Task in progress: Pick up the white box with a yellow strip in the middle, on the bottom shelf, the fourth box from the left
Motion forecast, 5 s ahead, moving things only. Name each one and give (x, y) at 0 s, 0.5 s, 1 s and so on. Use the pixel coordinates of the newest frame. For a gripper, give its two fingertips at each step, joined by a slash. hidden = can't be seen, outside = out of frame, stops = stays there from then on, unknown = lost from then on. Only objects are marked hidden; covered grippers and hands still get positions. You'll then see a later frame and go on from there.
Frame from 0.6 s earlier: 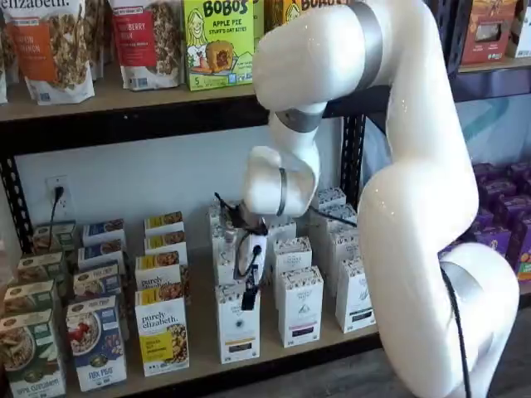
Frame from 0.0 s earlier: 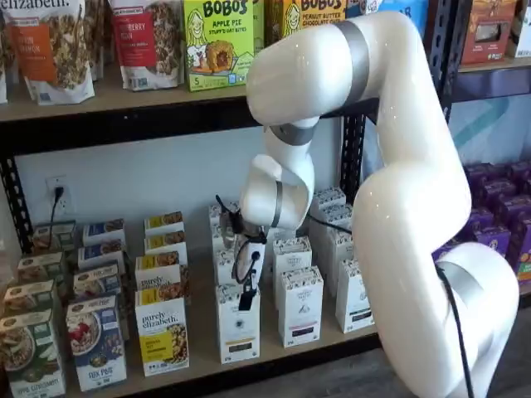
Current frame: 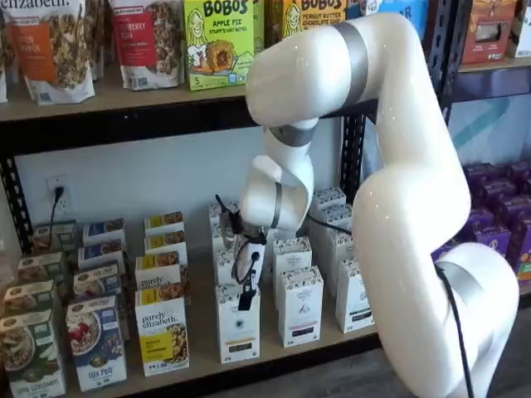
gripper: (245, 306)/(238, 278) (244, 304)/(237, 276) (242, 303)/(235, 276) (241, 305)/(235, 278) (243, 308)/(236, 282) (244, 312)/(237, 287) (244, 314)/(237, 289) (244, 314)/(238, 292) (244, 313)/(238, 294) (243, 314)/(238, 295) (242, 312)/(239, 299)

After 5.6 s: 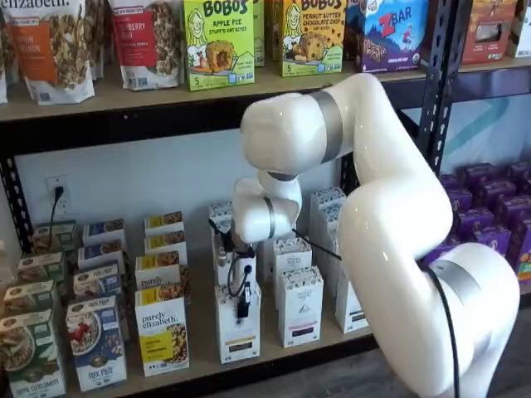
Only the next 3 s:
white box with yellow strip: (238, 323) (239, 328) (242, 335) (246, 342) (251, 337) (256, 317) (259, 298)
gripper: (243, 311)/(239, 298) (243, 316)/(239, 302) (247, 323)/(243, 308) (251, 331)/(247, 315) (258, 326)/(253, 309) (263, 309)/(258, 292) (269, 277)/(264, 260)

